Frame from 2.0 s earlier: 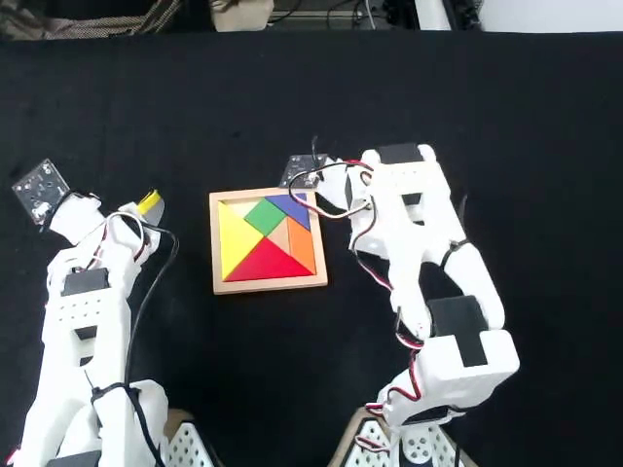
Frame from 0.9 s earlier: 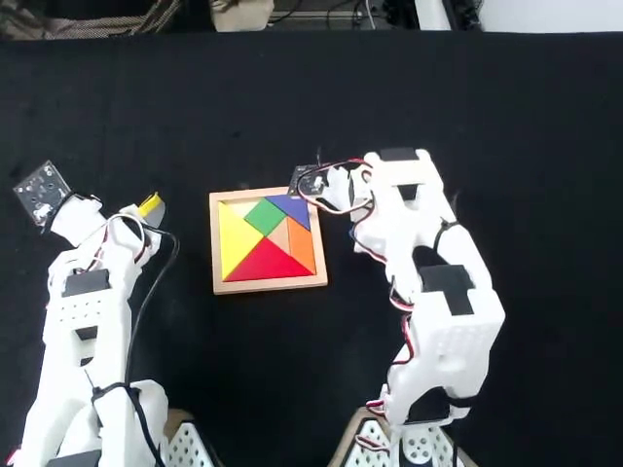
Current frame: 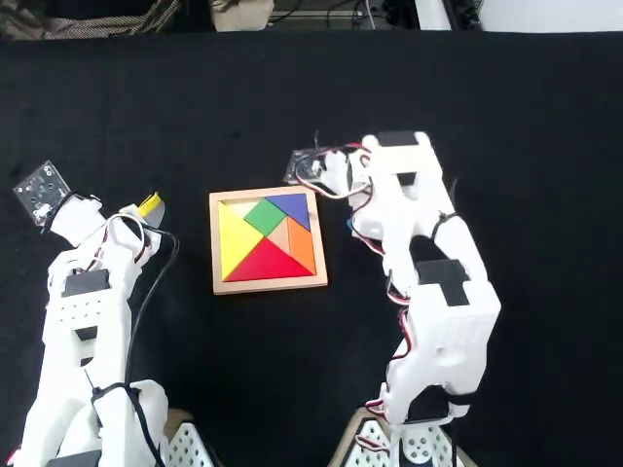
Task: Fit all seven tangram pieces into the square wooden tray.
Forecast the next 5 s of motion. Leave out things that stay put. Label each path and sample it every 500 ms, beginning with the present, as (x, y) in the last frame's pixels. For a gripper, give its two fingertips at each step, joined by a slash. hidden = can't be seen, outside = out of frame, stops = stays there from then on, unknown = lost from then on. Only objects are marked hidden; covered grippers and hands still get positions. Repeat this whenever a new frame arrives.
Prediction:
small blue triangle: (365, 224) hidden hidden hidden (240, 204) (240, 205) (240, 205) (242, 206) (243, 207) (243, 211) (240, 220)
square wooden tangram tray: (268, 240) (268, 240) (268, 240) (268, 240) (268, 240) (268, 240) (268, 240) (267, 241) (265, 243) (266, 247) (269, 255)
left gripper: (109, 230)/(158, 193) (96, 232)/(144, 194) stops
right gripper: (364, 232)/(367, 214) (282, 207)/(280, 191) (250, 208)/(248, 192) (244, 209)/(242, 194) (246, 197)/(243, 185) (265, 189)/(264, 179) (284, 180)/(284, 173) (295, 181)/(296, 176) (281, 190)/(281, 185) (254, 192)/(254, 187) (243, 198)/(243, 194)

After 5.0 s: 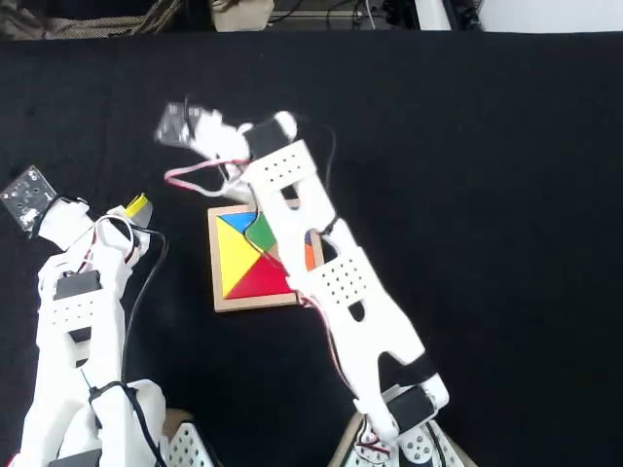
left gripper: (96, 232)/(144, 194) (115, 216)/(174, 196) (77, 183)/(153, 175) (26, 195)/(126, 187) (26, 227)/(125, 214) (69, 248)/(148, 233) (113, 222)/(185, 222) (113, 221)/(184, 220) (111, 221)/(182, 219) (122, 230)/(188, 228) (132, 243)/(195, 241)
right gripper: (243, 198)/(243, 194) (378, 49)/(386, 47) (458, 125)/(466, 124) (490, 213)/(500, 212) (492, 260)/(502, 259) (464, 277)/(473, 276) (448, 284)/(457, 283) (454, 266)/(462, 266) (404, 250)/(412, 248) (432, 248)/(439, 247) (410, 254)/(417, 252)

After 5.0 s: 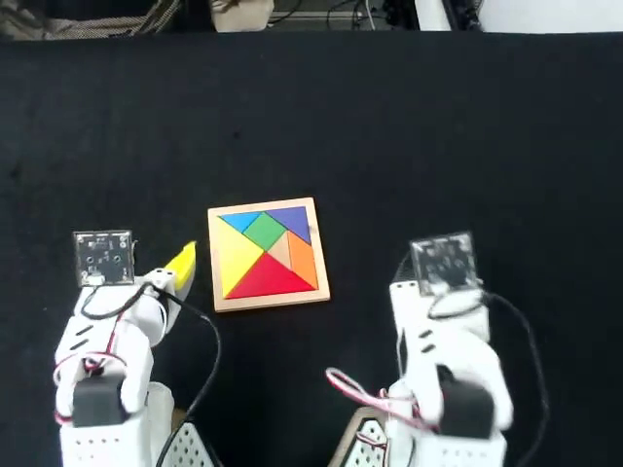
left gripper: (132, 243)/(195, 241) (123, 255)/(182, 254) (135, 281)/(187, 282) (132, 302)/(176, 302) (131, 309)/(168, 308) (131, 311)/(161, 310) stops
right gripper: (410, 254)/(417, 252) (420, 267)/(427, 266) (415, 297)/(422, 296) (408, 313)/(414, 312) (405, 318)/(411, 317) stops

